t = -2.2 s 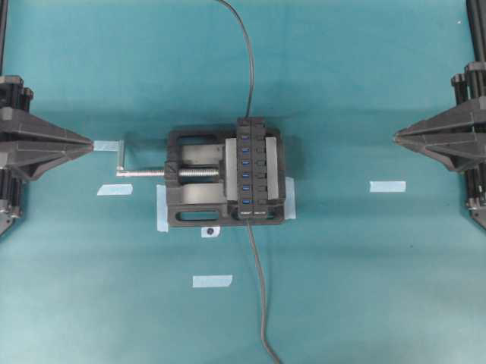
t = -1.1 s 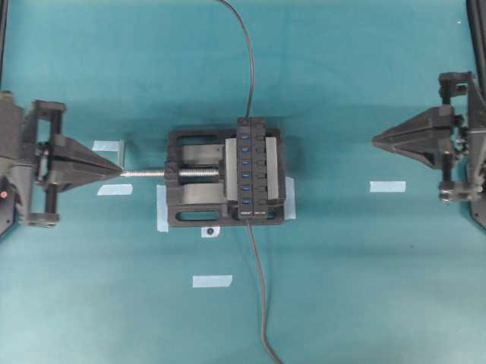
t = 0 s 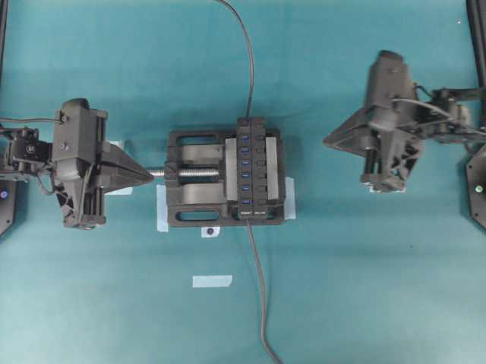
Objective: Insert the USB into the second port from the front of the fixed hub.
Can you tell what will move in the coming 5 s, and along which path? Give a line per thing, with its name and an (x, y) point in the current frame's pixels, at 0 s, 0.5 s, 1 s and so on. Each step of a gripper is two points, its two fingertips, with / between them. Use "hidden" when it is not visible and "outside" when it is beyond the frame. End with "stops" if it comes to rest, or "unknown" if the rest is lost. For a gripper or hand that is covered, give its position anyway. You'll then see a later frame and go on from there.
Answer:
robot's right gripper: (328, 141)/(328, 141) (304, 127)/(304, 127) (278, 118)/(278, 118) (261, 115)/(261, 115) (258, 115)/(258, 115) (254, 122)/(257, 105) (248, 135)/(256, 93) (240, 135)/(249, 95) (240, 129)/(247, 100) (240, 121)/(241, 117) (240, 122)/(241, 118)

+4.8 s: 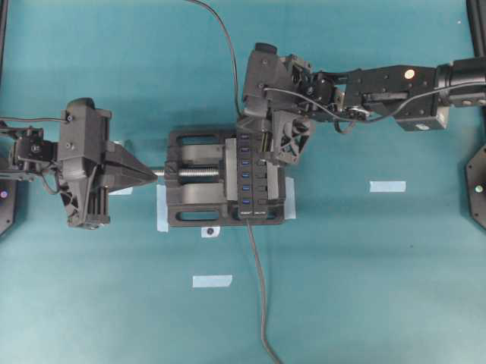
black USB plug with cable: (244, 122) (244, 122) (245, 118) (245, 119) (245, 123) (245, 141) (243, 156) (244, 168) (245, 174) (245, 178) (245, 182)
robot's right gripper: (240, 121)/(240, 117) (241, 122)/(241, 118) (242, 116)/(243, 112) (246, 118)/(247, 114) (245, 120)/(245, 116) (242, 139)/(242, 135) (240, 156)/(241, 152) (240, 169)/(241, 165) (242, 179)/(243, 174) (243, 182)/(243, 178) (243, 184)/(243, 179)

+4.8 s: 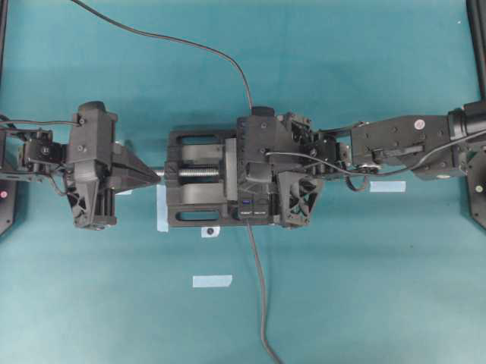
robot's right gripper: (243, 183)/(243, 179) (243, 184)/(243, 180) (251, 184)/(251, 180) (252, 184)/(252, 180) (248, 184)/(249, 180) (252, 184)/(252, 180) (256, 184)/(256, 179) (252, 184)/(252, 179) (249, 185)/(249, 181) (248, 186)/(248, 182) (252, 188)/(253, 184)

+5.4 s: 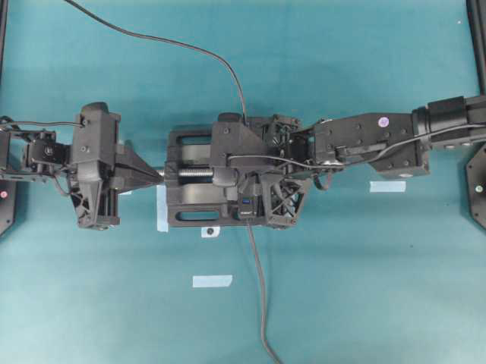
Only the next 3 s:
robot's right gripper: (252, 188)/(252, 184) (251, 196)/(252, 178) (250, 206)/(253, 167) (261, 202)/(263, 161) (274, 195)/(277, 153) (285, 195)/(288, 152) (295, 192)/(297, 148)

